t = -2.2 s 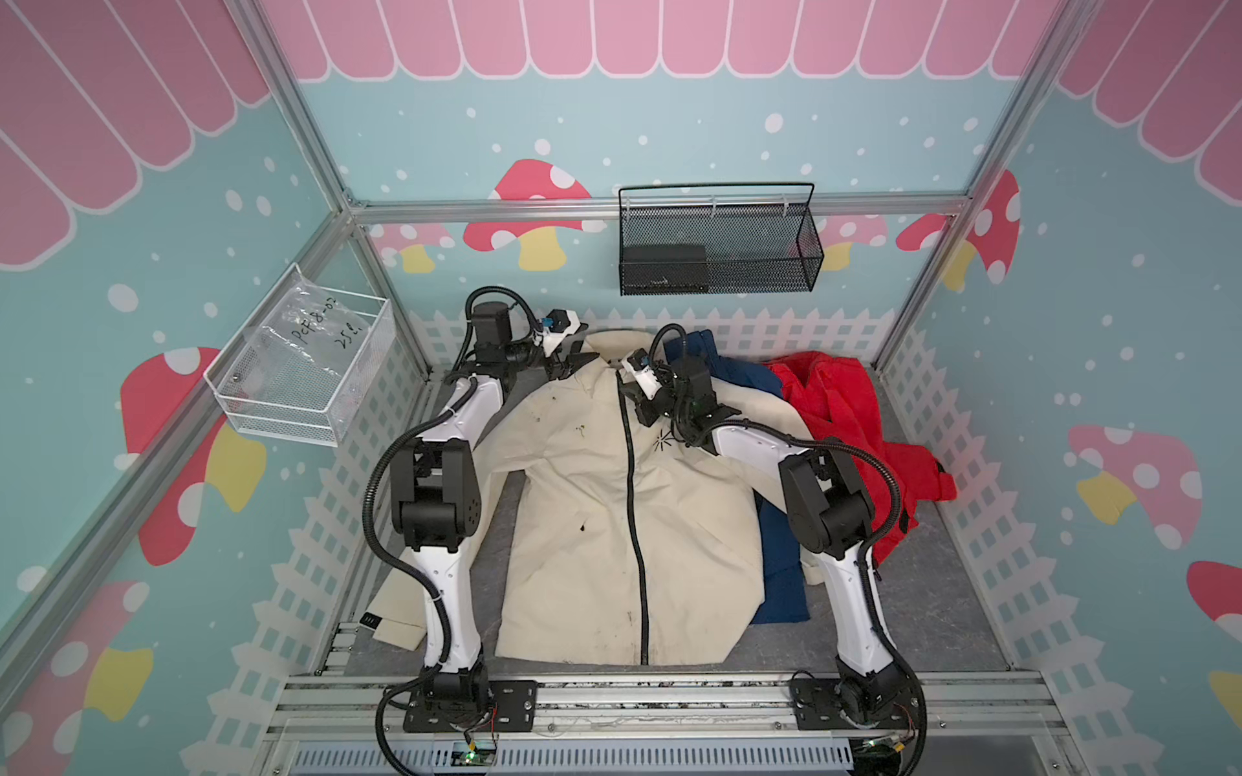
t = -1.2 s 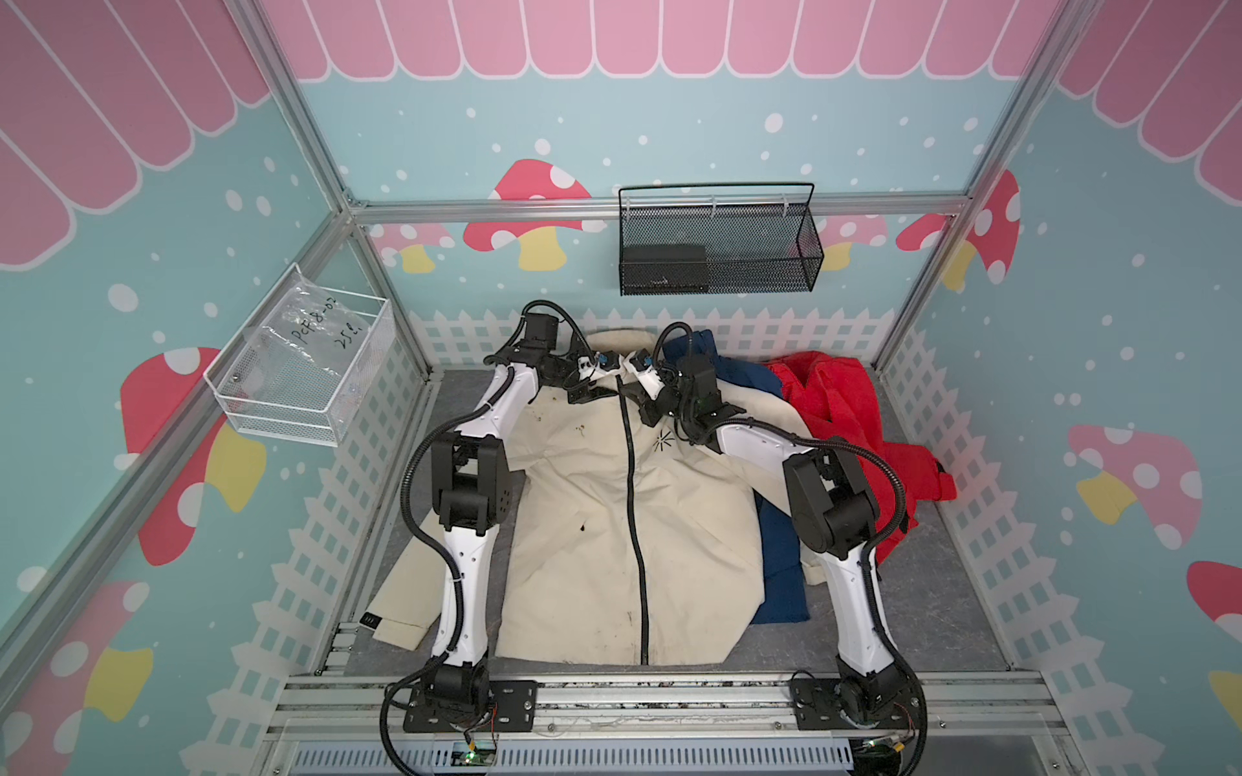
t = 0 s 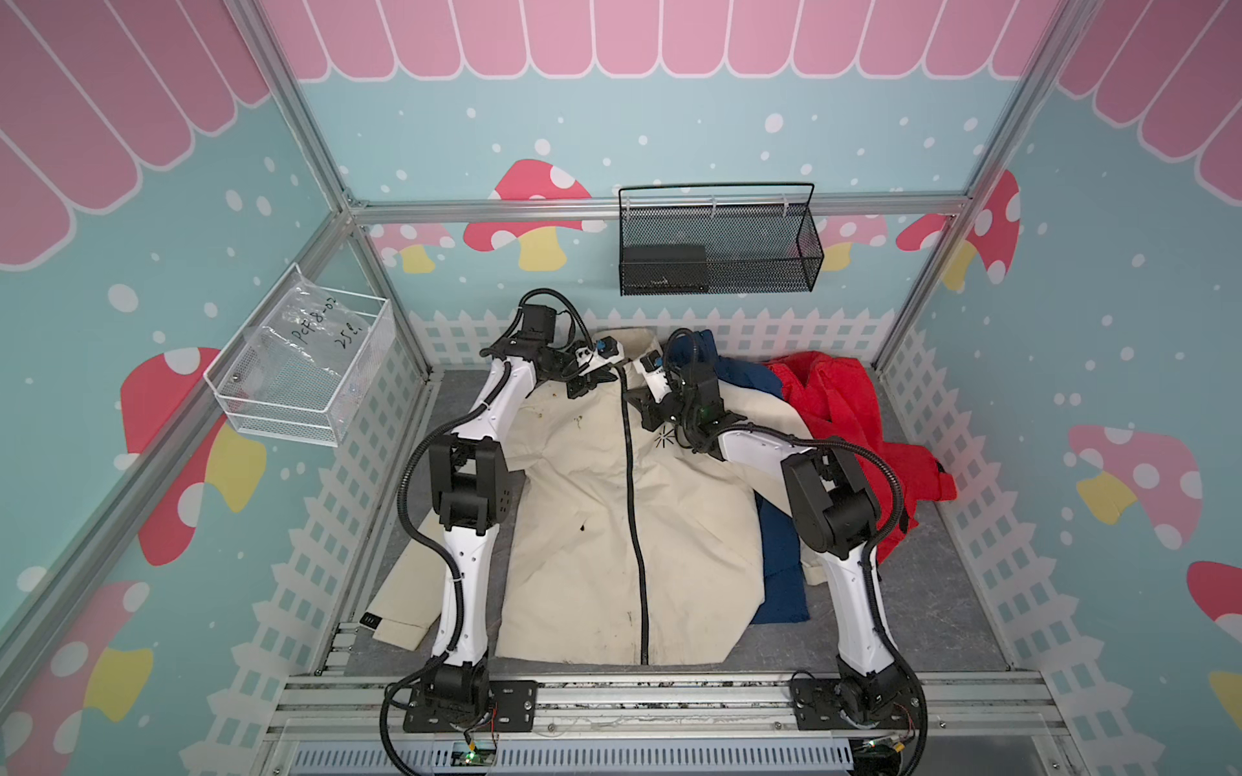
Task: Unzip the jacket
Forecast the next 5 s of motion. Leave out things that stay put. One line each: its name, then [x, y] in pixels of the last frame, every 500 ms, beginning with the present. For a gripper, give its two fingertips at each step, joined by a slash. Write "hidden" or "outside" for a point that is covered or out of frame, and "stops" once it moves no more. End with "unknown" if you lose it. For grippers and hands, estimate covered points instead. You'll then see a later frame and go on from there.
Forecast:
robot's left gripper: [616, 376]/[616, 377] [618, 383]/[618, 383] [621, 380]/[621, 380] [620, 362]/[620, 363] [617, 358]/[617, 359] [617, 355]/[618, 356] [617, 352]/[617, 353] [617, 346]/[617, 347] stops
robot's right gripper: [625, 395]/[627, 394] [629, 410]/[631, 409] [630, 414]/[631, 413] [631, 425]/[632, 424] [632, 434]/[634, 433] [634, 442]/[636, 441] [637, 447]/[638, 447] [636, 460]/[637, 460] [635, 470]/[636, 470] [633, 479]/[634, 478] [631, 484]/[632, 484]

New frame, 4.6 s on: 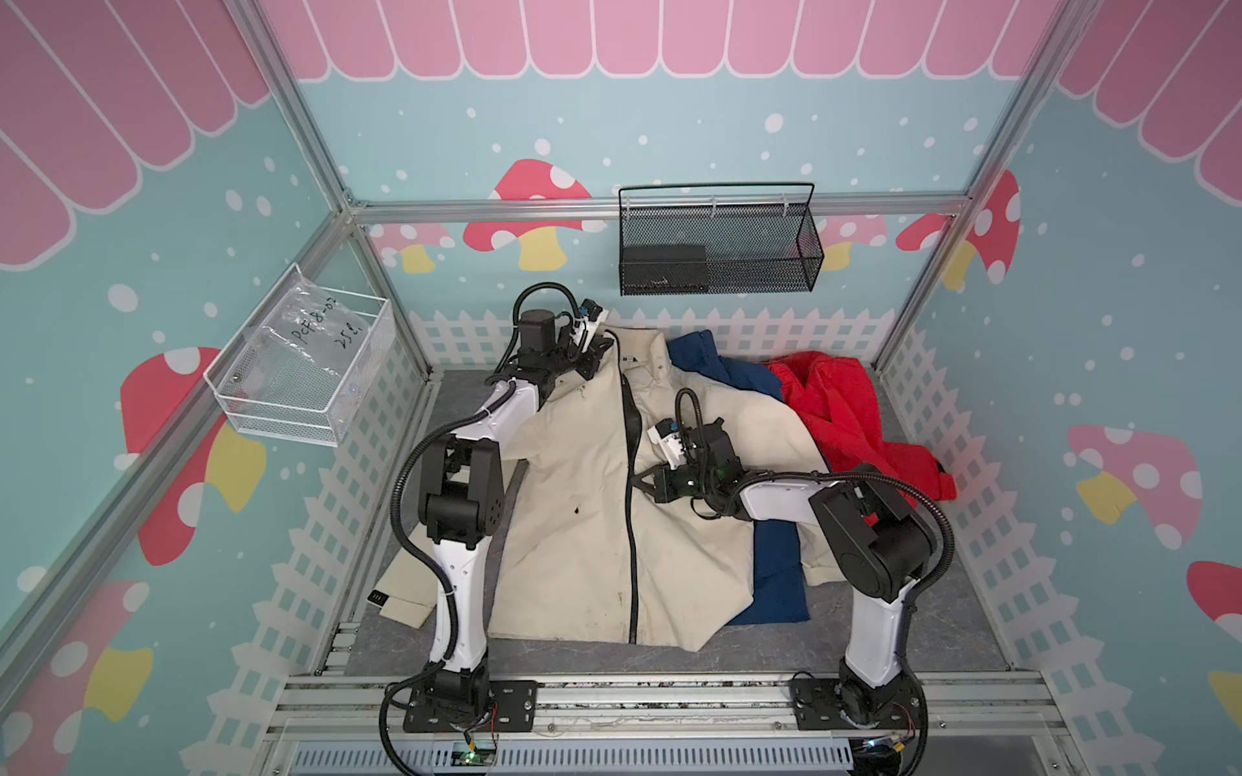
robot's left gripper: [610, 340]/[611, 340] [610, 339]/[611, 339] [610, 338]/[610, 338] [609, 338]/[610, 338] [609, 338]/[610, 338] [609, 337]/[610, 337] [605, 327]/[605, 327] [605, 326]/[605, 327] [604, 323]/[605, 324] [603, 314]/[603, 314] [602, 310]/[603, 310]
robot's right gripper: [632, 482]/[634, 481] [632, 487]/[633, 486] [633, 502]/[635, 501] [633, 512]/[635, 512] [639, 525]/[640, 525] [642, 541]/[643, 540] [640, 552]/[641, 551] [638, 565]/[639, 564] [641, 575]/[642, 574] [644, 583]/[646, 582] [649, 595]/[650, 594]

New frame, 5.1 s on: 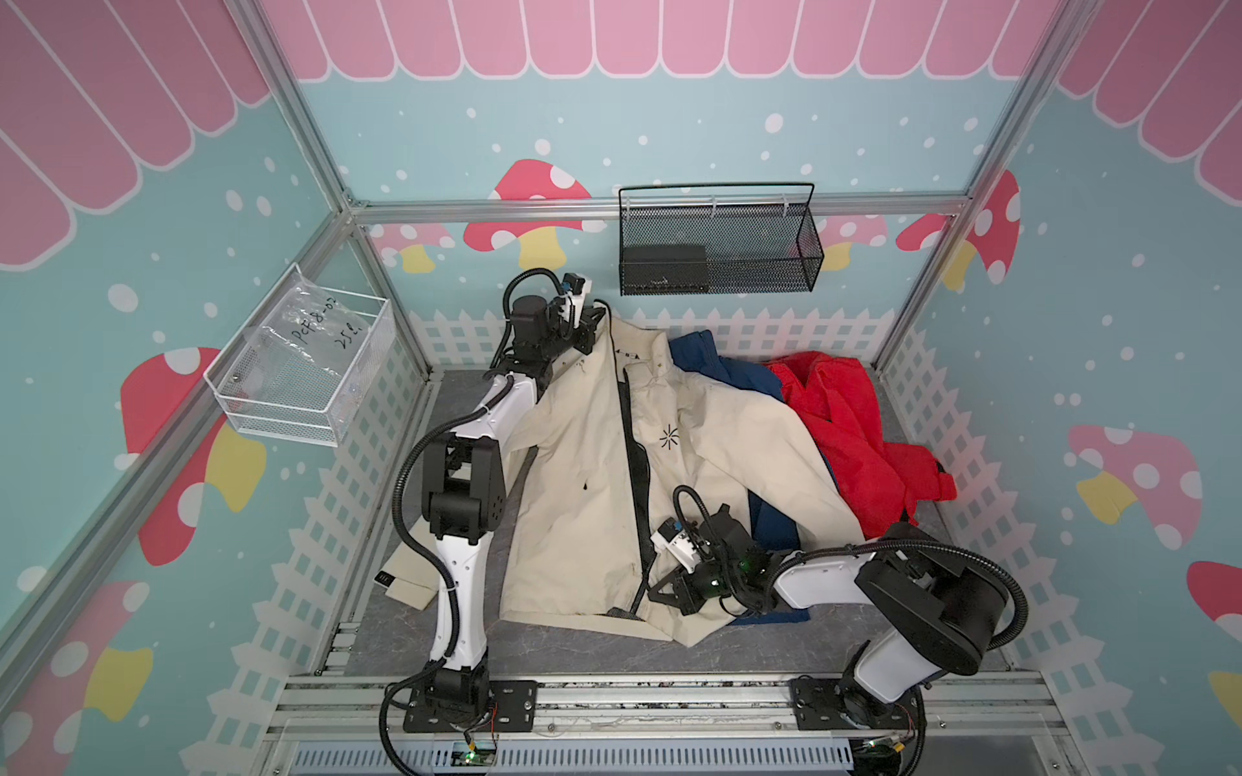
beige zip jacket: [623, 483] [623, 482] [623, 482] [623, 485] [623, 491] [623, 491] [623, 491] [623, 491] [623, 491] [617, 489] [593, 483]
robot's left gripper: [602, 308]/[602, 309] [600, 301]/[601, 302] [575, 292]/[576, 292] [546, 321]/[575, 329] [509, 407]/[542, 398] [510, 490]/[537, 480] [511, 498]/[537, 487] [513, 497]/[537, 487] [516, 499]/[537, 490] [528, 489]/[534, 486] [497, 453]/[497, 452]
robot's right gripper: [650, 598]/[651, 597] [655, 613]/[656, 612] [659, 627]/[660, 626] [648, 611]/[661, 595] [694, 457]/[719, 446] [738, 467]/[768, 462] [739, 487]/[764, 483] [746, 516]/[764, 514] [739, 515]/[754, 516] [718, 517]/[719, 517] [653, 474]/[654, 473]

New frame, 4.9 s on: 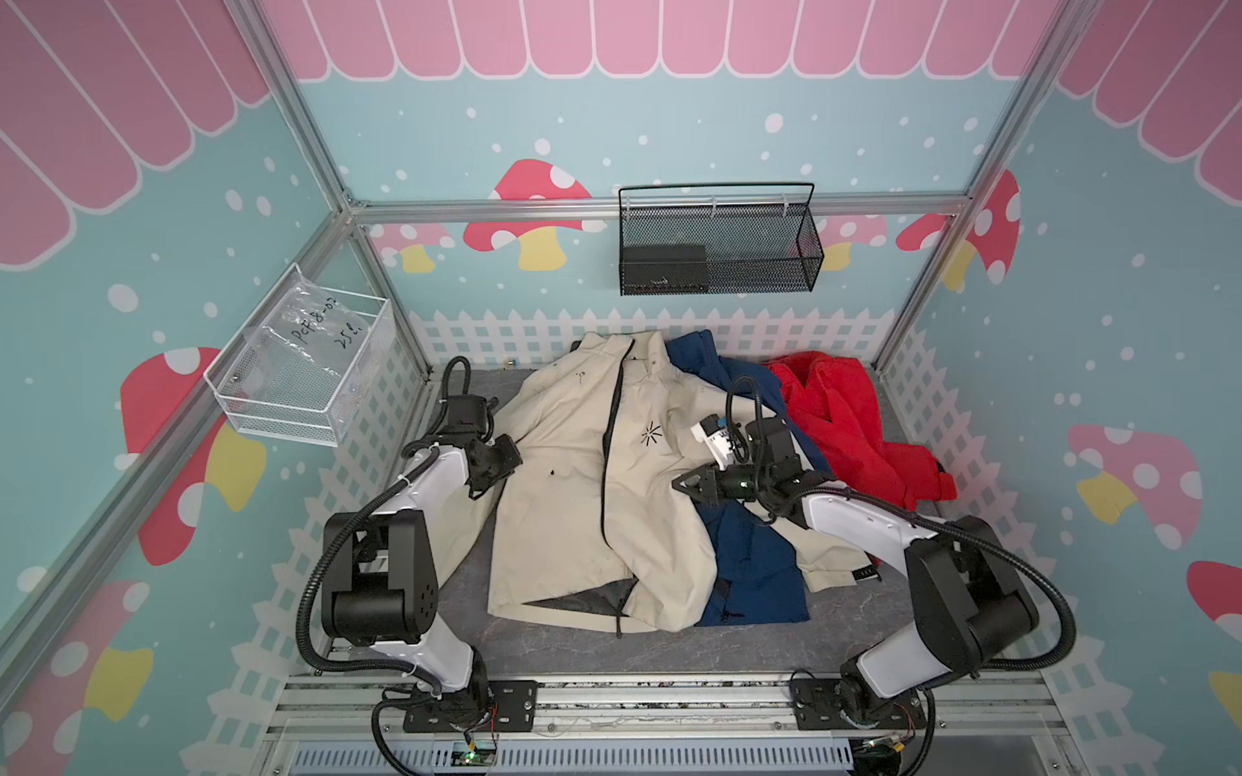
beige zip jacket: [602, 483] [559, 481] [557, 484] [555, 487] stops
robot's left gripper: [512, 466]/[512, 466] [453, 451]/[453, 450] [436, 459]/[458, 442] [476, 423]/[502, 413] [510, 423]/[532, 417] [509, 424]/[532, 417] [507, 425]/[530, 418] [507, 426]/[530, 419] [504, 425]/[528, 418] [467, 425]/[507, 412] [467, 434]/[508, 420]
robot's right gripper: [673, 484]/[674, 484] [587, 461]/[588, 460] [583, 465]/[601, 454] [704, 464]/[728, 453] [674, 493]/[675, 493] [631, 495]/[654, 479] [701, 520]/[723, 511] [689, 578]/[691, 577] [687, 476]/[710, 465] [795, 413]/[842, 412] [818, 401]/[864, 402]

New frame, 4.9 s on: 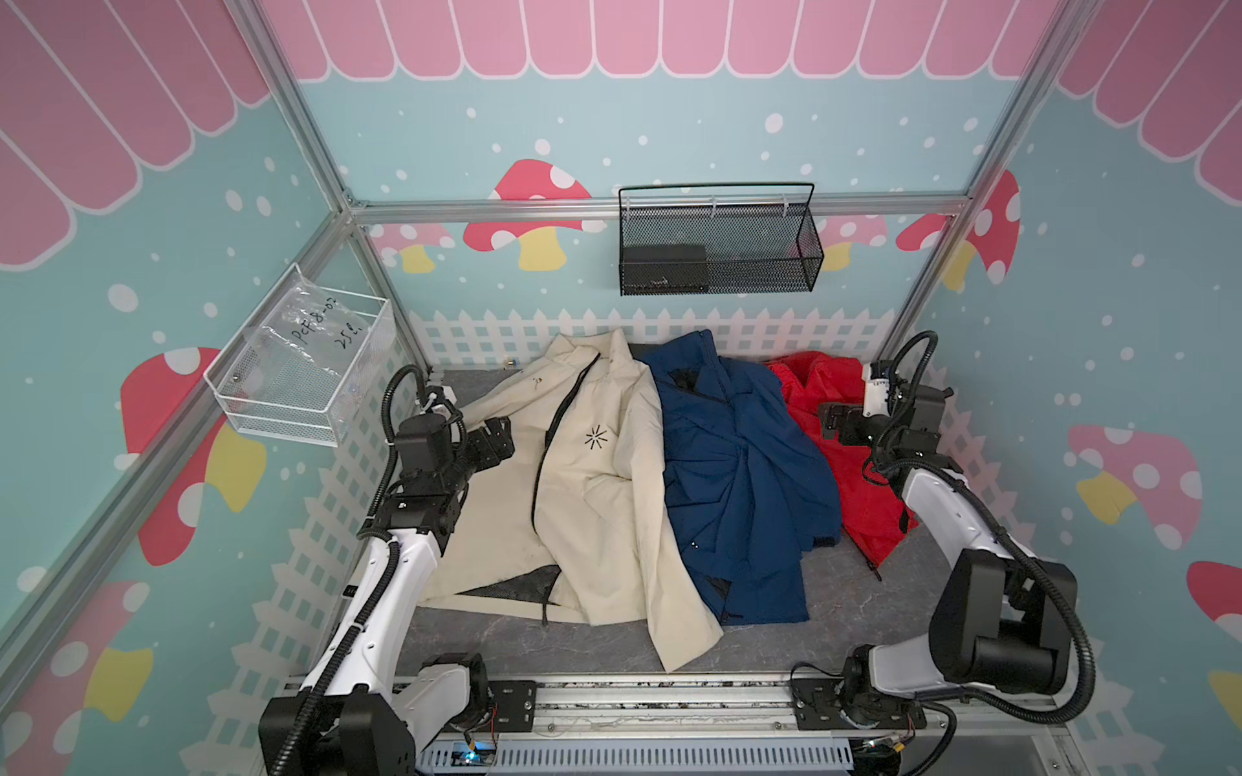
red jacket: [860, 446] [857, 443] [846, 413] [858, 450] [864, 471] [871, 489] stops
robot's left gripper: [467, 434]/[508, 420] [472, 436]/[512, 422] [475, 436]/[514, 422] [476, 443]/[518, 428] [462, 469]/[508, 456] [461, 469]/[506, 456] [465, 465]/[510, 454] stops
robot's right gripper: [820, 407]/[867, 408] [795, 416]/[823, 414] [829, 376]/[834, 377] [833, 394]/[880, 403] [835, 450]/[887, 458] [891, 428]/[950, 451] [835, 436]/[885, 444] [821, 458]/[870, 462] [804, 455]/[853, 455] [804, 459]/[854, 458] [804, 466]/[855, 464]

